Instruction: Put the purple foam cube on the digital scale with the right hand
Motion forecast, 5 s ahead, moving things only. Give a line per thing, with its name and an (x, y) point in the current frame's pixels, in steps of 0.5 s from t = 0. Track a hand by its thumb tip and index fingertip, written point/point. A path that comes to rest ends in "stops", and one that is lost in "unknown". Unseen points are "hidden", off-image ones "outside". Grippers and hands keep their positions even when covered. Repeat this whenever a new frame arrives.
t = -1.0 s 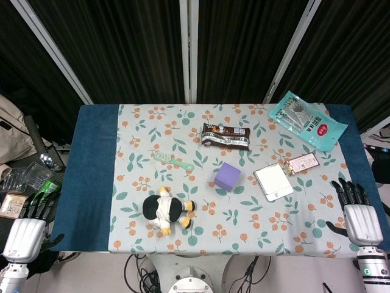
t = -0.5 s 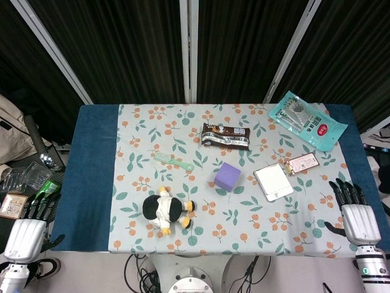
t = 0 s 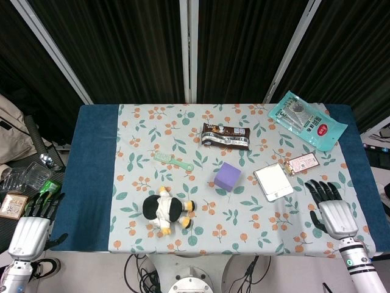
purple foam cube: (227, 177) (227, 177) (227, 177) (227, 177) (227, 177) (227, 177) (227, 177) (229, 176) (251, 172) (280, 179) (277, 179)
left robot hand: (67, 234)/(64, 193) (66, 236)/(63, 196) (64, 237)/(60, 196) (63, 237)/(58, 195) (63, 237)/(58, 195) (63, 236)/(57, 194) (60, 237)/(54, 195) (59, 238)/(53, 197) (61, 238)/(56, 197) stops
right robot hand: (311, 212)/(305, 183) (291, 212)/(278, 190) (282, 212)/(268, 192) (277, 212)/(264, 193) (275, 208)/(261, 188) (266, 198)/(250, 174) (239, 189)/(221, 163) (233, 187)/(218, 165) (256, 183)/(244, 160) (284, 190)/(274, 167) (282, 190)/(272, 165)

